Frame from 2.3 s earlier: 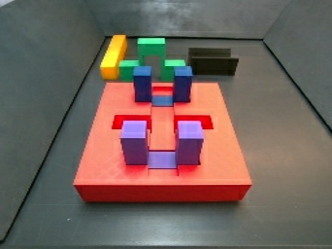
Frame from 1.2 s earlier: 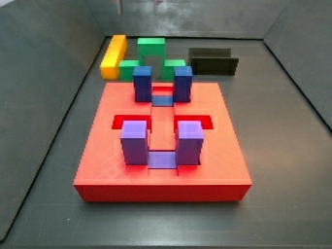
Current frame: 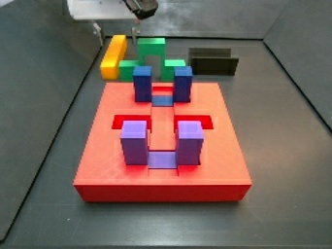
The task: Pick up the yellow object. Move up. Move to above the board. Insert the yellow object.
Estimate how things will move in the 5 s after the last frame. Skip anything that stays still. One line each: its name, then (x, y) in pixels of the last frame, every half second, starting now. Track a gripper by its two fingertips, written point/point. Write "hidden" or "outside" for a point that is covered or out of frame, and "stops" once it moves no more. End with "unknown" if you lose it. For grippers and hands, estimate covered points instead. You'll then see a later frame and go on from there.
yellow bar: (114, 57) (114, 57) (114, 57) (114, 57) (114, 57) (114, 57) (115, 57) (115, 52) (108, 14) hidden hidden
gripper: (134, 44)/(104, 44) (131, 49)/(102, 49) (132, 56)/(104, 55) (131, 57)/(103, 57) (124, 58)/(111, 58) (123, 58)/(110, 58) (123, 59)/(111, 58) (124, 58)/(111, 57) (120, 25)/(106, 25) outside outside

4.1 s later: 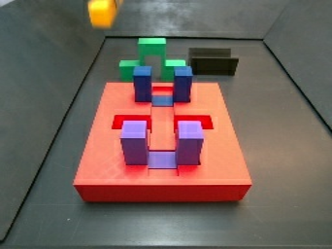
yellow bar: (106, 5) hidden hidden hidden hidden hidden (180, 32) (179, 73) (167, 87) (166, 90) (163, 93)
gripper: (117, 11)/(102, 11) outside outside outside outside outside (193, 36)/(165, 36) (188, 78)/(163, 77) (178, 83)/(154, 83) (175, 86)/(150, 86) (172, 89)/(148, 89)

